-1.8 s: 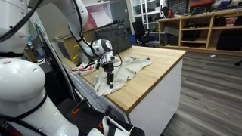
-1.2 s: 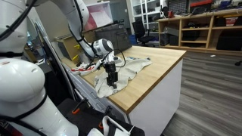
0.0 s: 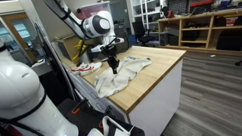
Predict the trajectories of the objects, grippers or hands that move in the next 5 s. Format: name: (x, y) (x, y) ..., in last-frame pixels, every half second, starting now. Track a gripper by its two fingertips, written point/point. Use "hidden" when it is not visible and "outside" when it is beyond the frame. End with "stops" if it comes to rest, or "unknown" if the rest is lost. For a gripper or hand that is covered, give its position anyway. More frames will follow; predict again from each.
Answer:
light grey towel: (119, 75) (119, 75) (119, 75) (118, 73) (117, 72) (116, 71) (116, 71) (117, 71) (120, 72) (122, 72) (119, 73)
gripper: (116, 74)/(116, 74) (106, 82)/(105, 82) (109, 85)/(109, 85) (105, 84)/(105, 84) (95, 80)/(95, 80) (93, 77)/(93, 77) (93, 77)/(93, 77) (97, 77)/(97, 77) (117, 78)/(117, 78) (117, 79)/(117, 79) (111, 83)/(111, 83)

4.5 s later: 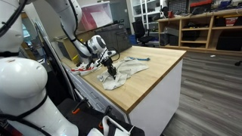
gripper: (116, 79)/(116, 79) (111, 84)/(111, 84) (110, 86)/(108, 87) (112, 78)/(109, 76) (119, 71)/(117, 68) (124, 67)/(124, 64) (127, 68)/(131, 64) (130, 69)/(134, 65) (135, 68)/(138, 64) (139, 67)/(140, 66) (143, 67)/(144, 67)

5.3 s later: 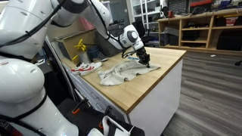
gripper: (149, 67)/(149, 67) (154, 67)/(155, 66) (146, 65)/(149, 62) (130, 59)/(133, 54) (118, 59)/(118, 56) (110, 65)/(107, 64) (106, 73)/(105, 72) (105, 75)/(105, 75) (102, 75)/(102, 75) (98, 75)/(98, 75) (98, 75)/(97, 74)

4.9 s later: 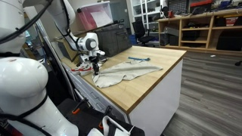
gripper: (97, 75)/(96, 74) (102, 74)/(100, 71) (105, 73)/(102, 70) (107, 73)/(101, 71) (109, 67)/(101, 65) (108, 63)/(99, 61) (104, 71)/(96, 69) (104, 72)/(95, 70) (104, 71)/(95, 69) (100, 68)/(92, 66) (99, 71)/(91, 69)

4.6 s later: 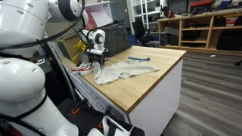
gripper: (100, 69)/(92, 67) (99, 71)/(92, 70) (98, 72)/(95, 71) (97, 72)/(97, 72) (100, 71)/(96, 71) (104, 70)/(95, 71) (103, 71)/(95, 71) (104, 70)/(96, 71) (110, 62)/(102, 64) stops

